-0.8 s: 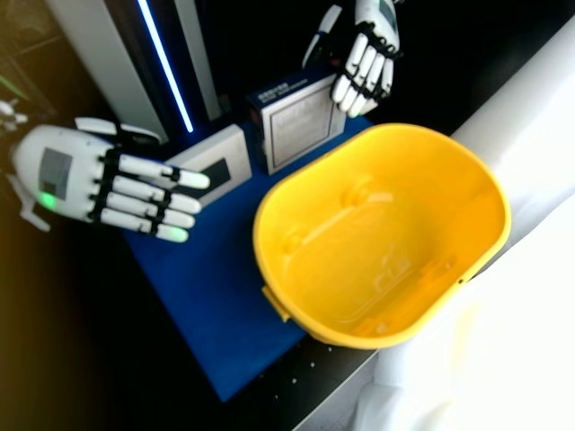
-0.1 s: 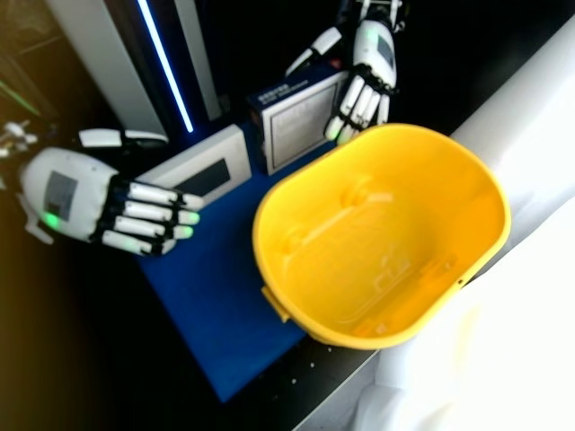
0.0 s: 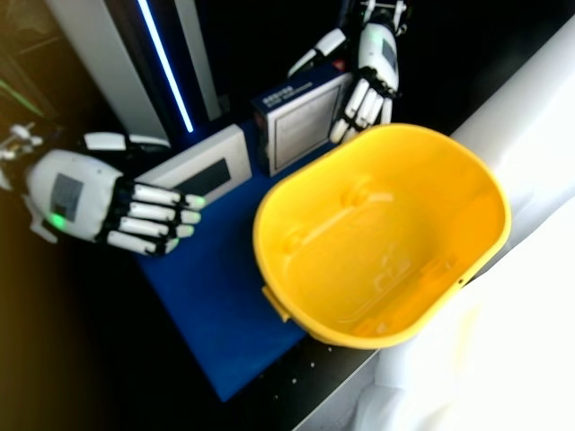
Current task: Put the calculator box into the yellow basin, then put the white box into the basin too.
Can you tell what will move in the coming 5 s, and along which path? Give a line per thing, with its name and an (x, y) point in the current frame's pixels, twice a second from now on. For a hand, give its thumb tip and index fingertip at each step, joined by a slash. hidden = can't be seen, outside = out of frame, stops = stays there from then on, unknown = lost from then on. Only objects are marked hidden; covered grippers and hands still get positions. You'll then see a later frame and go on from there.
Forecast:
blue and white calculator box: (301, 119) (299, 118) (310, 93) (352, 37) (377, 32) (383, 127) (396, 189) (402, 220) (391, 252) stops
white box with dark panel: (193, 177) (186, 172) (191, 143) (193, 145) (194, 152) (194, 153) (196, 151) (198, 148) (201, 143) (203, 115) (203, 78)
left robot hand: (170, 145)/(205, 202) (153, 166)/(190, 191) (148, 136)/(192, 160) (150, 139)/(193, 164) (155, 145)/(194, 171) (157, 148)/(196, 172) (160, 148)/(198, 172) (161, 145)/(200, 169) (163, 141)/(203, 163) (157, 116)/(202, 136) (146, 66)/(190, 86)
right robot hand: (289, 75)/(333, 140) (291, 76)/(314, 109) (314, 37)/(331, 72) outside outside outside (398, 121)/(437, 164) (407, 148)/(475, 195) (416, 136)/(542, 172) outside outside

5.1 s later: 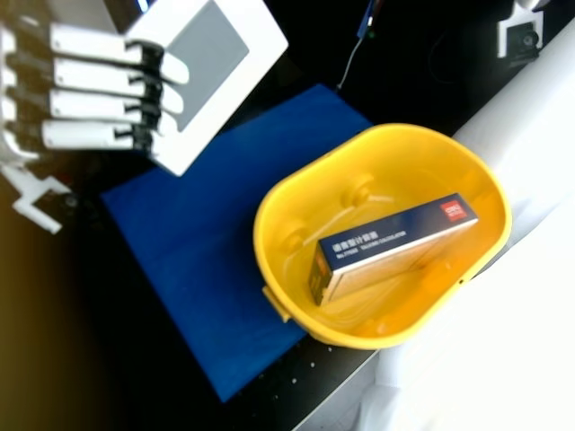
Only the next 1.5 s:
white box with dark panel: (202, 70) (248, 66) (302, 82) (362, 110)
left robot hand: (144, 54)/(187, 75) (187, 57)/(237, 69) (249, 79)/(301, 86) (321, 112)/(376, 116)

